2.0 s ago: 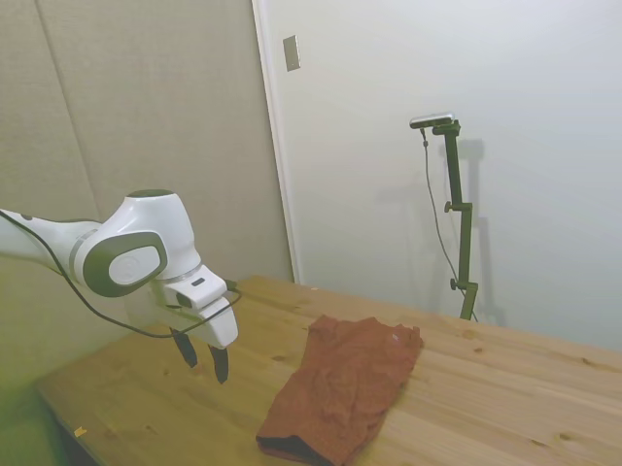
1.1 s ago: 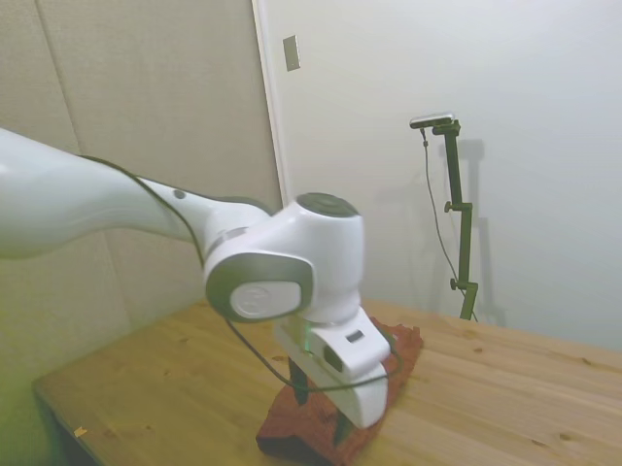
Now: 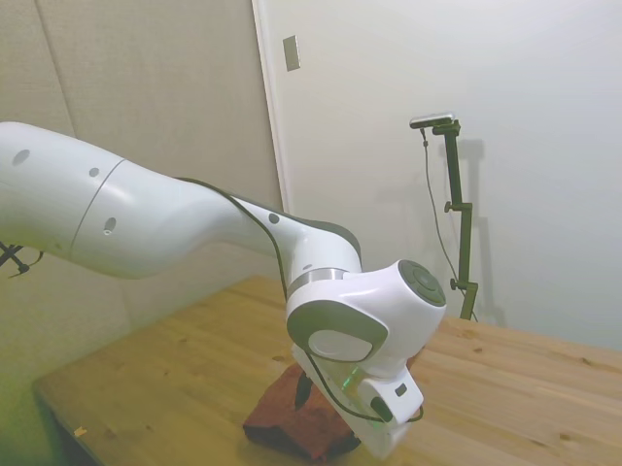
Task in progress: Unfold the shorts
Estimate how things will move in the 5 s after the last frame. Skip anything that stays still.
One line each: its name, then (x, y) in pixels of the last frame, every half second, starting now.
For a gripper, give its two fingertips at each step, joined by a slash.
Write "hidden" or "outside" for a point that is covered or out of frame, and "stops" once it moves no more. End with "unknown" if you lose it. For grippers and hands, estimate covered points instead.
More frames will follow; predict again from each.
rust-red shorts: (334, 387) (332, 386) (332, 386) (332, 386) (331, 386) (330, 386) (329, 386) (325, 383) (318, 380) (312, 378) (307, 378)
robot gripper: (296, 409)/(328, 454) (291, 402)/(324, 447) (289, 401)/(323, 446) (285, 400)/(319, 445) (290, 407)/(315, 438) (296, 414)/(309, 429) (302, 405)/(309, 412) (287, 383)/(294, 386) (259, 359)/(266, 359) (233, 341)/(240, 337) (215, 345)/(224, 341)

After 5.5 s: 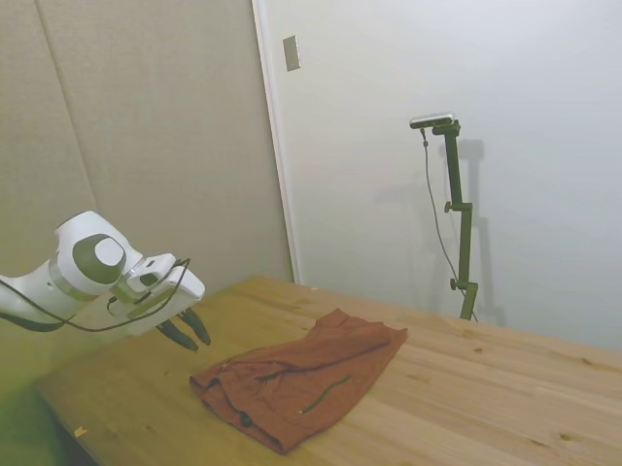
rust-red shorts: (301, 378) (301, 378) (301, 378) (301, 378) (301, 378) (301, 378) (301, 377) (299, 371) (299, 363) (298, 357) (298, 354)
robot gripper: (196, 349)/(209, 344) (284, 320)/(306, 324) (347, 321)/(367, 342) (354, 326)/(371, 348) (356, 327)/(370, 346) (359, 331)/(365, 340) (356, 324)/(360, 327) (317, 286)/(321, 289) (302, 286)/(305, 288) (289, 282)/(295, 286) (279, 277)/(287, 284)

